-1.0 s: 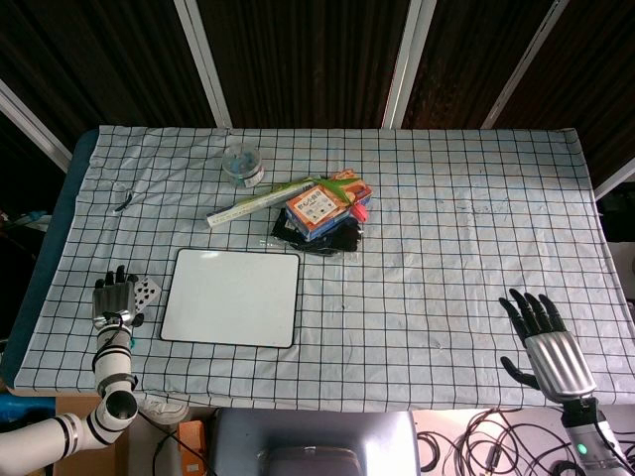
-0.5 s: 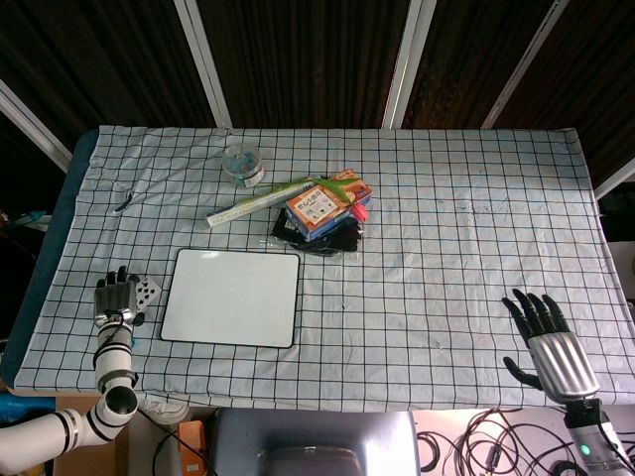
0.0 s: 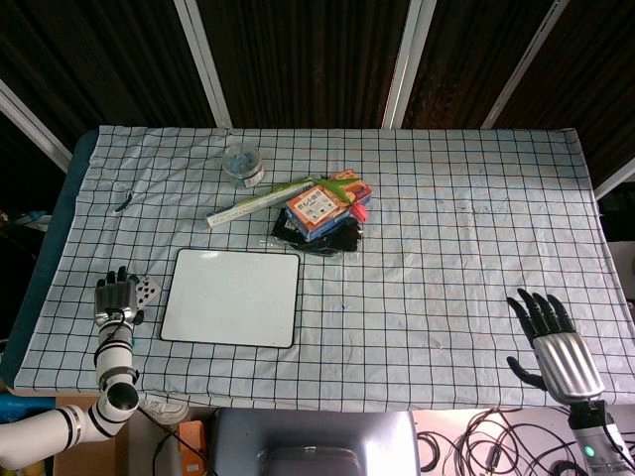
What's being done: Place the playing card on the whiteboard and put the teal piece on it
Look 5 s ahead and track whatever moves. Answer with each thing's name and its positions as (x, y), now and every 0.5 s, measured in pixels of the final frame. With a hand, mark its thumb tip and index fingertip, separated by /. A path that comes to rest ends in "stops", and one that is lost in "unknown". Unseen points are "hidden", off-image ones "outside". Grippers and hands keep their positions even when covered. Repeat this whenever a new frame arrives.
playing card: (143, 295) (145, 295) (153, 293) (177, 295) (209, 298) (220, 295) stops
left robot hand: (141, 310)/(137, 281) (141, 310)/(139, 284) (151, 306)/(149, 283) (178, 304)/(179, 287) (207, 309)/(209, 285) (200, 315)/(204, 277) (168, 328)/(172, 293) (135, 350)/(139, 318) (129, 354)/(131, 328) (130, 354)/(132, 334) (131, 352)/(131, 339)
right robot hand: (509, 358)/(508, 298) (509, 358)/(508, 298) (510, 358)/(509, 298) (513, 359)/(514, 298) (519, 358)/(521, 298) (520, 358)/(523, 298) (519, 360)/(520, 299) (516, 362)/(515, 302) stops

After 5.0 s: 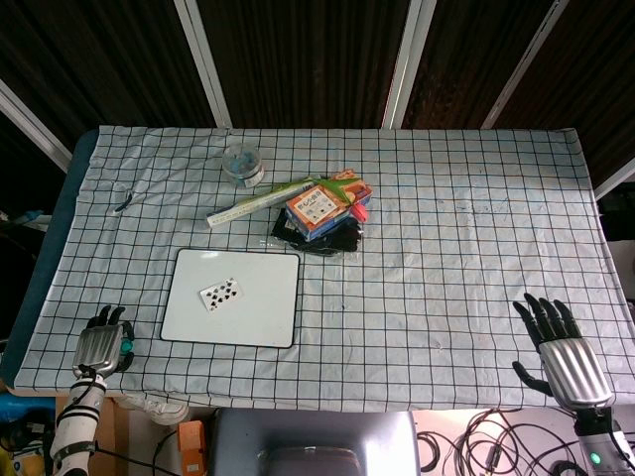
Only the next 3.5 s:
round teal piece: (126, 346) (120, 345) (149, 306) (200, 297) (221, 294) stops
left robot hand: (131, 352)/(131, 339) (126, 351)/(126, 338) (154, 312)/(154, 299) (205, 303)/(207, 292) (225, 300)/(228, 288) (221, 301)/(224, 281) (170, 319)/(173, 270) (97, 354)/(90, 302)

